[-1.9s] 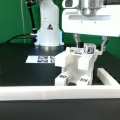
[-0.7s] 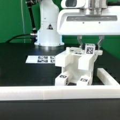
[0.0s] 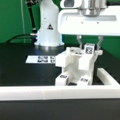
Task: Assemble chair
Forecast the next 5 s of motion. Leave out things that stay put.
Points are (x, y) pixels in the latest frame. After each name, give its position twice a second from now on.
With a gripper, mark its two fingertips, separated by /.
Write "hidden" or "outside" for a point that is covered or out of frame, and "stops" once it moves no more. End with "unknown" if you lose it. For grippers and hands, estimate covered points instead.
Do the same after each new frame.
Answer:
white toy chair: (77, 66) (78, 66) (79, 65) (80, 65) stops
white tagged cube nut: (89, 49) (89, 49) (90, 49) (92, 49) stops
gripper: (85, 49)/(95, 50) (87, 49)/(95, 50) (88, 49)/(93, 50) (89, 49)/(92, 50) (90, 48)/(93, 51) (89, 49)/(100, 52) (86, 49)/(104, 51) (84, 50)/(105, 50) (83, 50)/(101, 50) (88, 50)/(97, 50) (88, 50)/(97, 51)

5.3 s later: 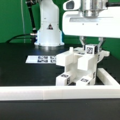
white toy chair: (80, 65) (79, 65) (80, 65) (80, 66) (80, 66) (80, 66) (80, 66) (80, 66) (81, 66) (83, 66) (87, 65)
white tagged cube nut: (91, 50) (91, 50) (92, 49) (93, 50) (93, 50) (93, 50) (93, 50) (93, 50) (93, 50) (93, 50) (94, 50)
gripper: (88, 50)/(96, 51) (89, 50)/(95, 51) (92, 50)/(95, 52) (93, 50)/(95, 52) (90, 49)/(101, 52) (86, 50)/(104, 52) (83, 50)/(105, 51) (87, 50)/(100, 50) (88, 50)/(98, 50) (89, 50)/(98, 51) (90, 50)/(97, 51)

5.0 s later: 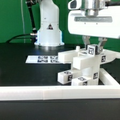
gripper: (90, 50)/(97, 51) (87, 48)/(103, 50) (86, 47)/(105, 48) (84, 43)/(105, 44) (83, 42)/(103, 42) (79, 40)/(99, 39) (78, 41)/(96, 41) (72, 42)/(88, 41) (68, 45)/(84, 43) (67, 47)/(83, 45) (64, 53)/(79, 51)

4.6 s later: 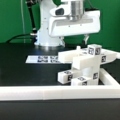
white tagged cube nut: hidden hidden hidden hidden hidden (75, 66) (73, 65) (73, 60) (73, 53) (73, 46) (74, 43)
gripper: (66, 47)/(82, 46) (64, 54)/(79, 53) (66, 57)/(81, 55) (66, 60)/(81, 58) (67, 64)/(81, 63) (71, 64)/(80, 63) (71, 64)/(77, 63) (68, 59)/(74, 58) (70, 48)/(77, 47) (70, 45)/(77, 45) (70, 36)/(77, 36)

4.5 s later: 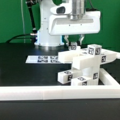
white tagged cube nut: (73, 46) (74, 43) (75, 40) (77, 38) (78, 39) (78, 41) (78, 42) (79, 42) (78, 42) (78, 43) (78, 43)
gripper: (70, 45)/(77, 45) (70, 36)/(77, 36) (70, 38)/(77, 38) (76, 36)/(83, 36) (79, 37)/(85, 37) (78, 39)/(85, 39) (78, 40)/(85, 39) (78, 40)/(85, 40) (78, 41)/(85, 41) (79, 41)/(86, 41) (78, 42)/(85, 41)

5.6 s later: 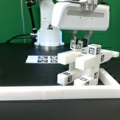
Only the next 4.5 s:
white tagged cube nut: (76, 45) (76, 46) (76, 46) (76, 46) (76, 46) (76, 46) (75, 45) stops
gripper: (76, 44)/(83, 44) (76, 44)/(83, 44) (73, 44)/(85, 44) (68, 43)/(84, 42) (68, 43)/(86, 43) (64, 44)/(82, 43) (68, 44)/(79, 43) (70, 44)/(78, 43) (69, 44)/(78, 44) (71, 44)/(78, 45)

